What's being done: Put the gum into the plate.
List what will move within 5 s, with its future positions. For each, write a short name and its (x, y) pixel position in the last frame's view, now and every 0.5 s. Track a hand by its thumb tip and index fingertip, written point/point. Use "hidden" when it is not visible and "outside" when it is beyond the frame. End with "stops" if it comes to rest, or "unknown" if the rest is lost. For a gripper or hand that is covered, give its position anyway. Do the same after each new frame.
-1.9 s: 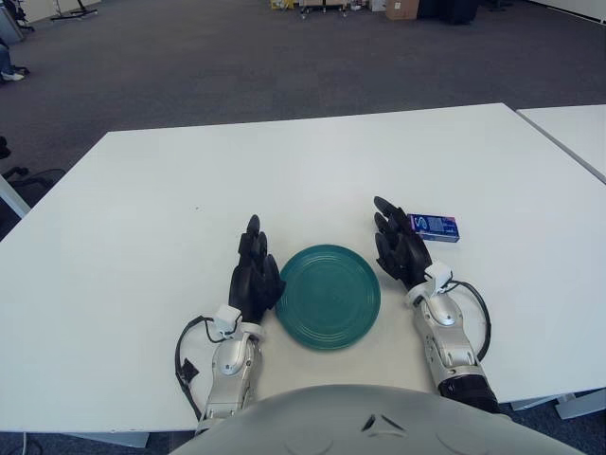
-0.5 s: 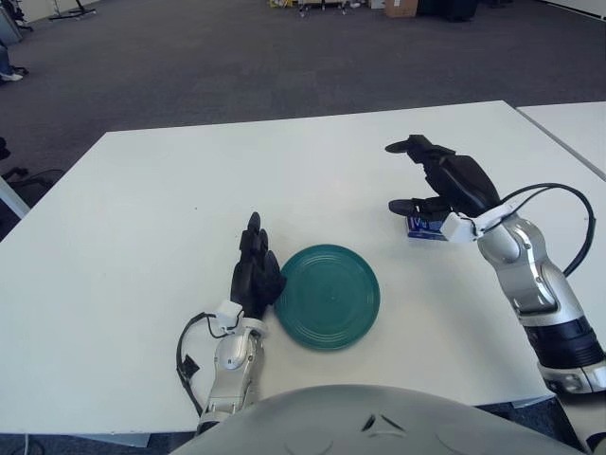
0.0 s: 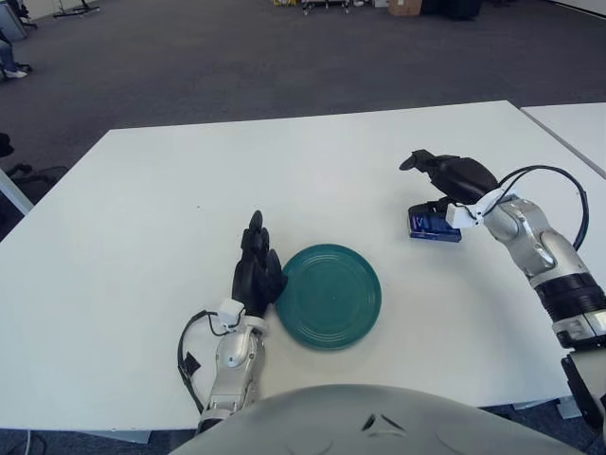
right robot hand: (409, 210)/(401, 168) (418, 225)/(408, 187) (421, 234)/(411, 198) (424, 241)/(412, 207) (437, 248)/(421, 212) (448, 255)/(430, 216) (453, 250)/(440, 212) (448, 245)/(448, 213) (446, 242)/(449, 212) stops

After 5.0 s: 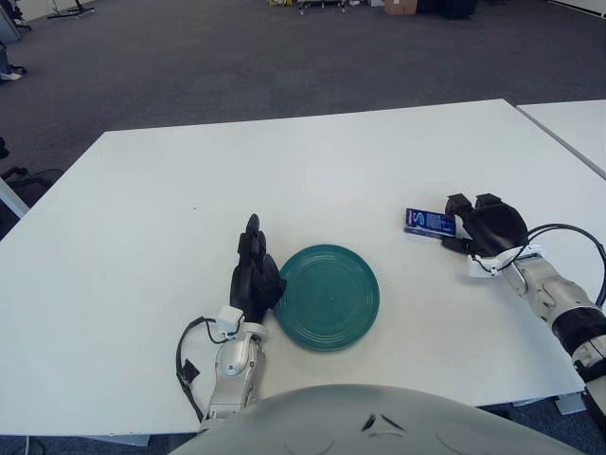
blue gum pack: (430, 224) (428, 225) (414, 210) (396, 198) (378, 197) (359, 217) (346, 237) (339, 255) (335, 275) (333, 292) (335, 298)
right robot hand: (442, 243)/(447, 214) (440, 244)/(445, 214) (427, 226)/(431, 196) (410, 216)/(412, 181) (393, 215)/(391, 178) (375, 235)/(369, 196) (363, 257)/(353, 215) (358, 275)/(345, 231) (357, 294)/(342, 250) (357, 310)/(340, 266) (354, 307)/(335, 259)

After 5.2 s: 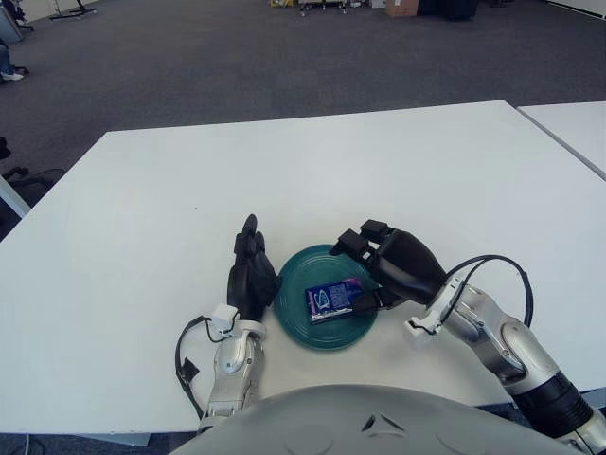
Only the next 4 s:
right robot hand: (352, 305)/(330, 253) (349, 307)/(321, 240) (359, 279)/(337, 225) (369, 250)/(352, 211) (375, 234)/(365, 201) (375, 235)/(372, 197) (375, 234)/(376, 195) (376, 230)/(370, 196) (369, 234)/(367, 197)

